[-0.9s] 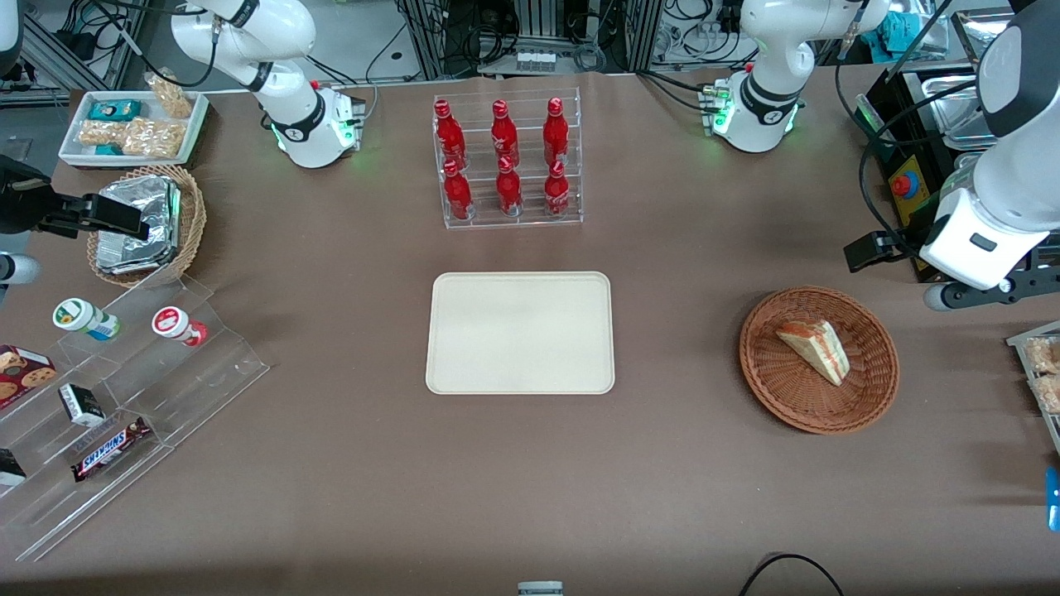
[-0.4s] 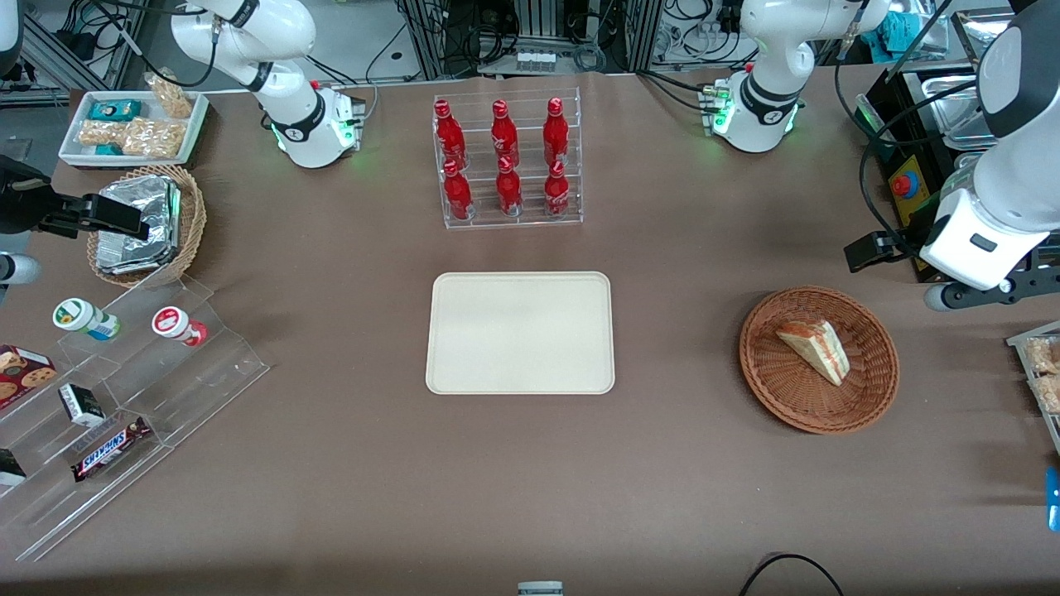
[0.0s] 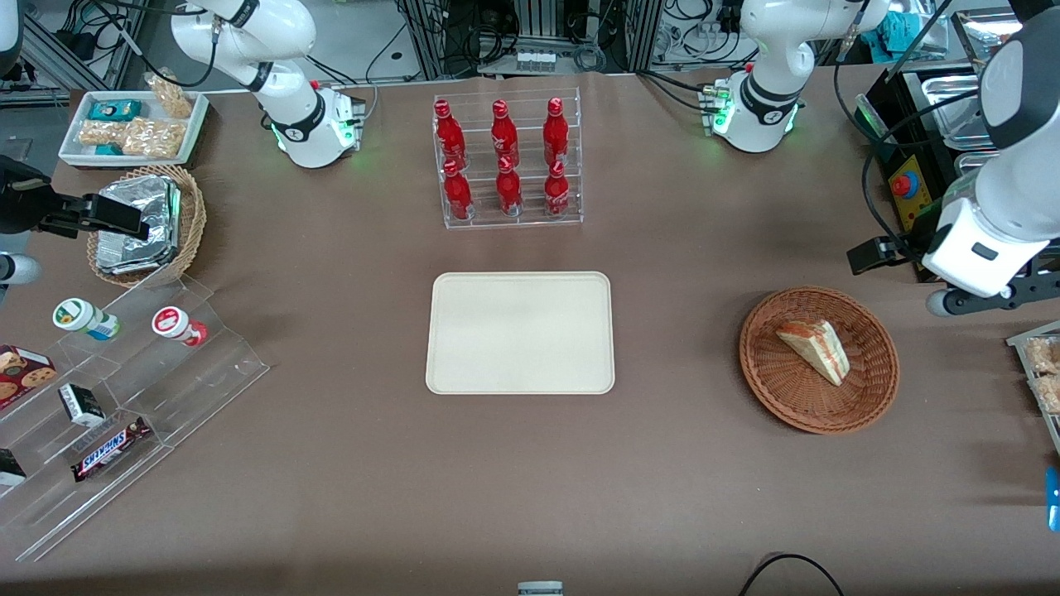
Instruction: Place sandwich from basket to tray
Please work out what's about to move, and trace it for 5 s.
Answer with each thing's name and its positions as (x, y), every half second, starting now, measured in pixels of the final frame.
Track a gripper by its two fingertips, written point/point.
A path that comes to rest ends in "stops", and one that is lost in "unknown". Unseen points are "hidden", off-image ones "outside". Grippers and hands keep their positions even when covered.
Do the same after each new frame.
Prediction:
triangular sandwich: (817, 349) (817, 349) (817, 349) (817, 349) (817, 349) (818, 351) (821, 357) (729, 351) (603, 327) (547, 321) (523, 319)
gripper: (856, 268)/(921, 255) (842, 303)/(898, 289) (815, 332)/(862, 318) (801, 343)/(838, 318) (803, 345)/(837, 319) (804, 344)/(822, 328) (816, 348)/(822, 342) (720, 332)/(728, 329) (597, 298)/(607, 297) (525, 301)/(535, 300) (511, 302)/(536, 300)

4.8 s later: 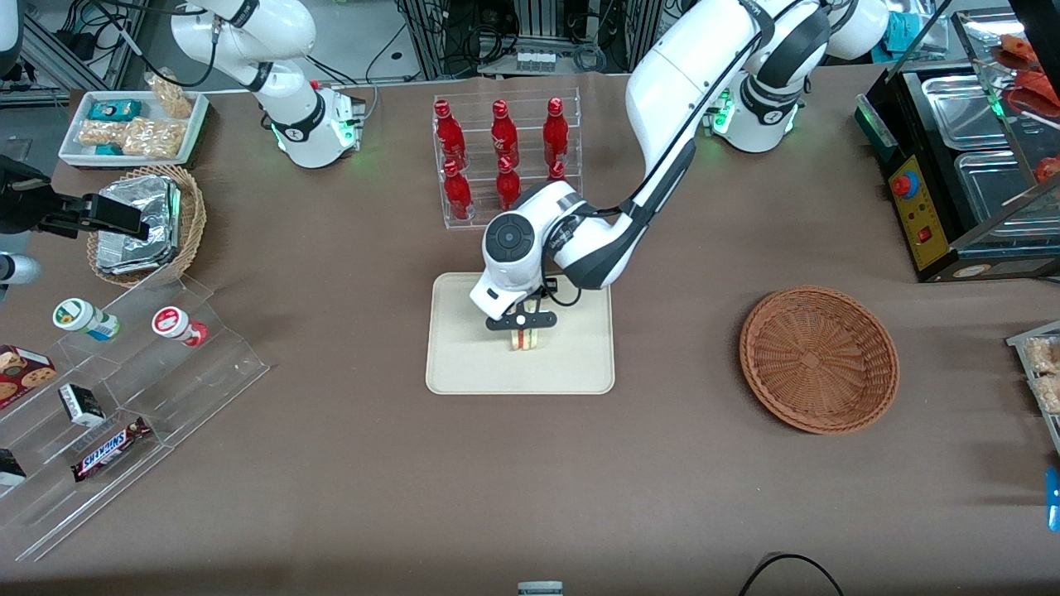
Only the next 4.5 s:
gripper: (516, 300)/(529, 299) (504, 304)/(538, 301) (509, 315)/(554, 308) (613, 305)/(667, 293) (789, 259)/(851, 251) (865, 194)/(933, 185) (866, 212)/(932, 200) (851, 220)/(914, 207) stops

